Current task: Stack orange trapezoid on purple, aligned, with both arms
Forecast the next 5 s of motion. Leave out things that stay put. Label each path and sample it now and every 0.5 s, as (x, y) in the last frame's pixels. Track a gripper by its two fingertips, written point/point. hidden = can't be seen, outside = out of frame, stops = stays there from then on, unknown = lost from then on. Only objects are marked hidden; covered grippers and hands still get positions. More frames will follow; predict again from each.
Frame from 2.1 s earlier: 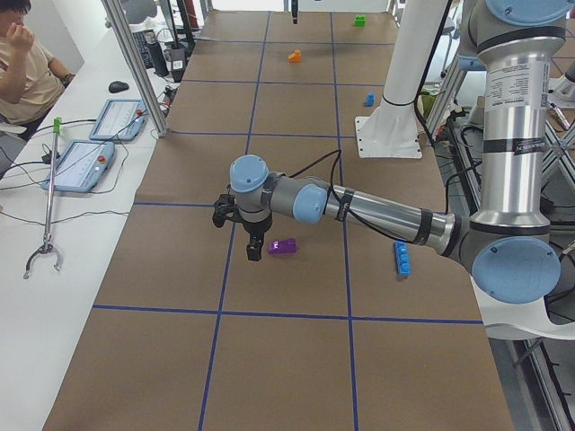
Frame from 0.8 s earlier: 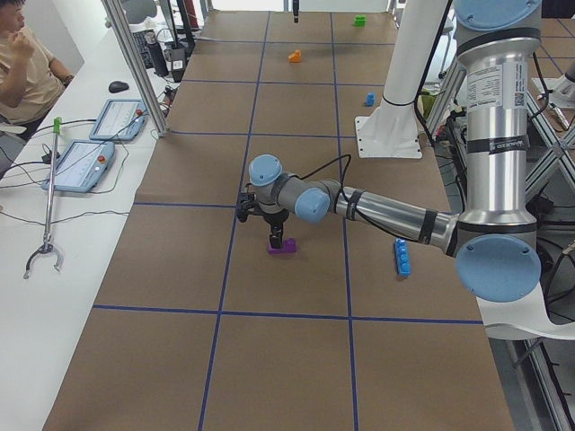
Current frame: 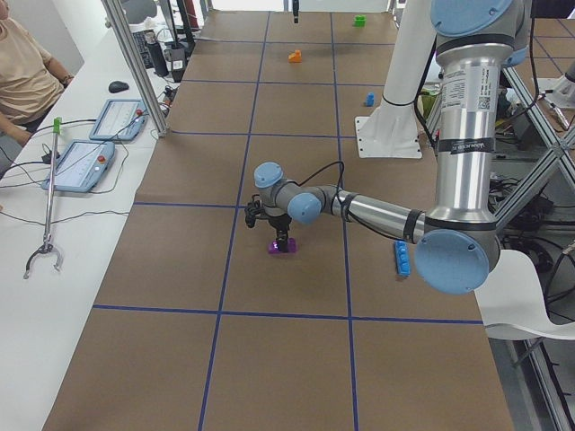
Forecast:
purple trapezoid block: (282, 246) (280, 229) (277, 211) (277, 187) (285, 139) (284, 131) stops
robot's left gripper: (286, 251)/(287, 231) (289, 248)/(289, 235) (287, 234)/(287, 226) (282, 187)/(281, 180) (292, 136)/(292, 130) (290, 128)/(291, 123) (287, 133)/(288, 128) (288, 134)/(288, 129) (288, 134)/(289, 129) (287, 132)/(288, 123) (284, 117)/(285, 102)
robot's right gripper: (297, 23)/(297, 17) (297, 24)/(297, 18) (297, 24)/(297, 18) (297, 24)/(297, 18) (297, 24)/(297, 18) (297, 24)/(297, 18) (297, 24)/(297, 18) (297, 24)/(297, 19) (297, 25)/(297, 19) (297, 29)/(296, 23) (297, 38)/(294, 32)

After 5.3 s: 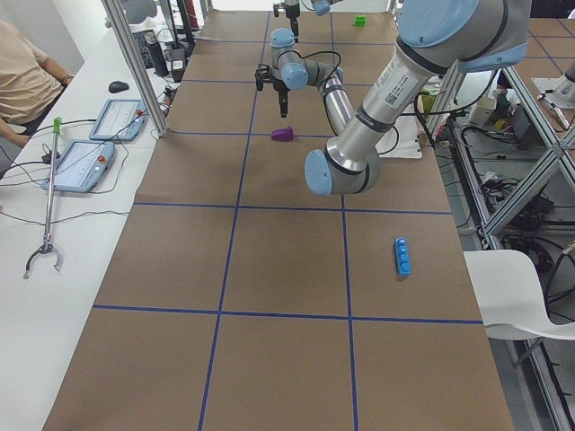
robot's left gripper: (284, 117)/(283, 101) (283, 122)/(280, 106) (283, 124)/(281, 108) (282, 125)/(280, 110) (281, 125)/(279, 108) (274, 138)/(275, 121) (266, 174)/(272, 157) (266, 184)/(273, 166) stops
robot's right gripper: (297, 43)/(295, 36) (298, 49)/(296, 41) (297, 56)/(297, 47) (296, 62)/(295, 54) (296, 60)/(296, 57) (288, 65)/(289, 63) (290, 95)/(291, 92) (294, 118)/(296, 114) (292, 124)/(293, 119) stops

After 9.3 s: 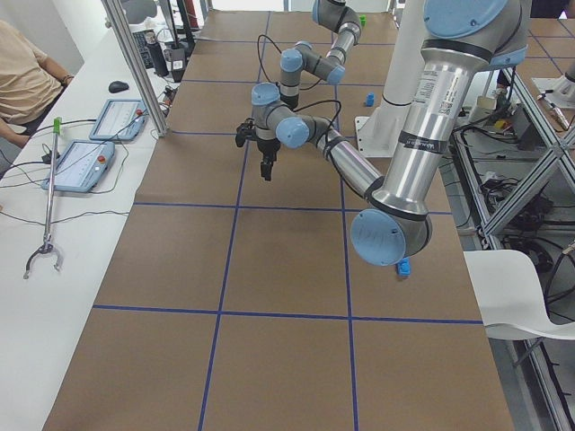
robot's left gripper: (268, 180)/(274, 162) (268, 179)/(274, 161) (268, 178)/(274, 160) (269, 177)/(274, 159) (269, 178)/(275, 160) (269, 178)/(275, 160) (269, 178)/(274, 160) (271, 182)/(278, 164) (268, 201)/(277, 182) (259, 235)/(272, 213) (248, 290)/(264, 263)
robot's right gripper: (287, 132)/(288, 128) (288, 133)/(289, 129) (289, 134)/(290, 129) (289, 135)/(290, 130) (289, 135)/(290, 131) (288, 136)/(290, 126) (285, 132)/(288, 120) (286, 112)/(289, 102) (287, 82)/(288, 72) (286, 48)/(285, 39) (294, 18)/(291, 10)

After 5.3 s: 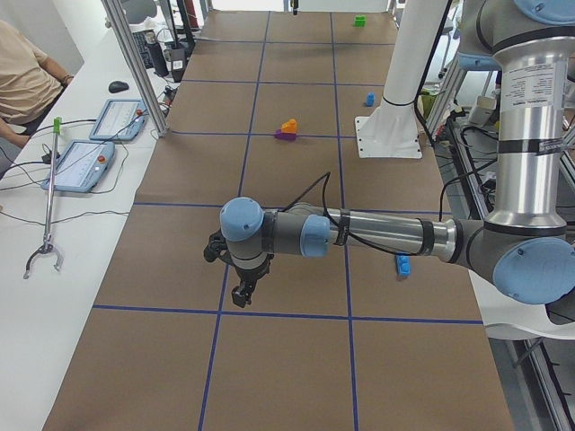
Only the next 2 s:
robot's left gripper: (248, 301)/(265, 273) (245, 297)/(261, 269) (238, 286)/(255, 258) (231, 278)/(248, 251) (242, 268)/(259, 241)

